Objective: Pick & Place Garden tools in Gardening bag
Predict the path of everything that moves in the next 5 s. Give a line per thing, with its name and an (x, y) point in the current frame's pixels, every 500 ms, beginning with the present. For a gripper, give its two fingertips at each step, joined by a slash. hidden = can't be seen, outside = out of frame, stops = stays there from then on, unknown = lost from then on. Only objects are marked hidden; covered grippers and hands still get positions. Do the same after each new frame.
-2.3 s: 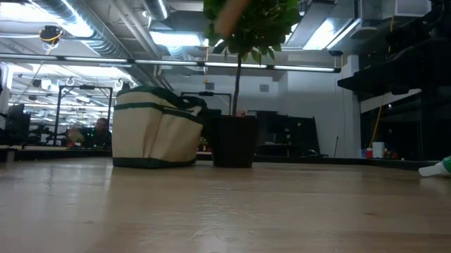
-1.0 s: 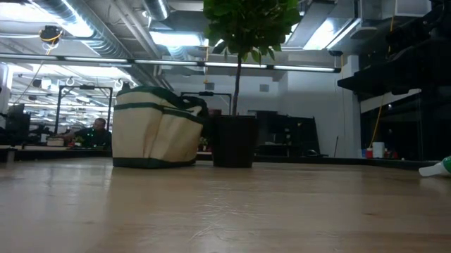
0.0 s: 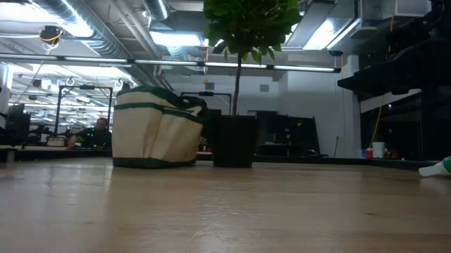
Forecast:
wooden-handled garden trowel: hidden (142, 11) (153, 39) (164, 52) (175, 57) (176, 63) (180, 76) (182, 82) (177, 88) (176, 93) (177, 97)
robot's left gripper: outside outside (158, 37)/(160, 35) (173, 51)/(176, 49) (179, 51)/(182, 48) (179, 60)/(183, 57) (182, 76)/(185, 74) (182, 84)/(186, 82) (180, 88)/(184, 86) (174, 98)/(178, 97) (172, 102)/(176, 100)

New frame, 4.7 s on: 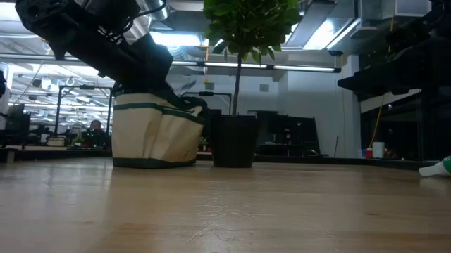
green spray bottle: (440, 167) (440, 167) (440, 167) (440, 167) (440, 167) (440, 167) (440, 167) (440, 167) (440, 167) (440, 167) (410, 157)
robot's left gripper: (172, 101)/(176, 100) (173, 102)/(177, 100) (175, 97)/(182, 95) (196, 63)/(199, 58) (194, 46)/(194, 40) stops
robot's right gripper: (354, 75)/(338, 84) (354, 76)/(338, 84) (354, 75)/(338, 84) (354, 75)/(338, 84) (353, 70)/(337, 81) (352, 57)/(336, 72) (363, 48)/(340, 67) (396, 74)/(360, 91) outside/(422, 104) outside outside

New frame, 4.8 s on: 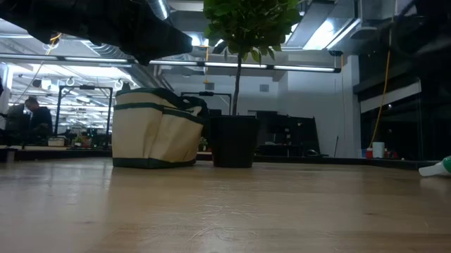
green spray bottle: (440, 167) (377, 146) (359, 147) (335, 147) (300, 146) (258, 145) (216, 143) (190, 142) stops
robot's left gripper: (192, 47)/(192, 42) (192, 46)/(192, 40) (193, 43)/(192, 37) (192, 46)/(191, 40) (193, 43)/(191, 37) (192, 39)/(190, 33) (191, 35)/(188, 28) (203, 10)/(201, 1) (227, 29)/(228, 23) (243, 58)/(245, 52) (240, 116)/(245, 113)
robot's right gripper: outside outside/(420, 155) (413, 110)/(369, 105) (371, 149)/(341, 139) (319, 153)/(292, 142) (242, 150)/(223, 140) (269, 47)/(235, 59) (346, 31)/(315, 46) (417, 68)/(361, 82) (418, 69)/(364, 76) (413, 86)/(361, 90)

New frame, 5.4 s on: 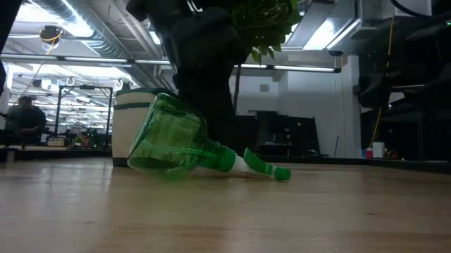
green spray bottle: (190, 142) (151, 141) (135, 141) (133, 141) (131, 141) (129, 141) (130, 133) (139, 95) (129, 64) (127, 45) (129, 32)
robot's left gripper: (225, 134)/(231, 129) (208, 168)/(213, 167) (210, 163)/(211, 160) (180, 139)/(176, 137) (176, 144)/(170, 143) (170, 173)/(162, 177) (167, 163)/(160, 168) (185, 113)/(181, 117) (172, 75)/(170, 77) (167, 51)/(168, 51) (172, 54)/(173, 54)
robot's right gripper: (410, 95)/(360, 100) (410, 99)/(360, 103) (411, 99)/(360, 103) (411, 99)/(360, 103) (411, 99)/(360, 103) (411, 99)/(360, 103) (411, 99)/(360, 103) (379, 90)/(344, 95) (376, 74)/(345, 83) (355, 72)/(342, 80) (354, 72)/(341, 80)

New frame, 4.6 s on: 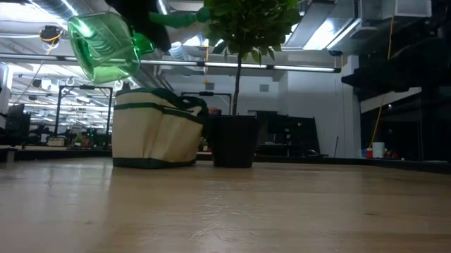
green spray bottle: (128, 41) (130, 29) (129, 27) (141, 21) (156, 22) (168, 33) (177, 43) (180, 44) (180, 53) (176, 66) (169, 84)
robot's left gripper: (167, 51)/(168, 50) (174, 49)/(175, 50) (162, 25)/(164, 22) outside outside (183, 12)/(182, 7) (193, 26)/(193, 22) (198, 25)/(197, 23) (197, 23)/(196, 21) (196, 50)/(196, 49) (191, 78)/(191, 75)

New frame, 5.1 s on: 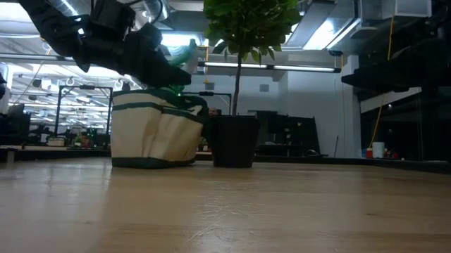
green spray bottle: (168, 89) (161, 105) (170, 109) stops
beige and green gardening bag: (157, 129) (144, 128) (151, 128) stops
robot's left gripper: (190, 81)/(190, 77) (182, 100)/(183, 94) (185, 89)/(185, 80) (177, 63)/(176, 51) (153, 41)/(149, 31) (128, 49)/(120, 39) (119, 53)/(110, 44) (120, 60)/(118, 51) (119, 62)/(120, 54) stops

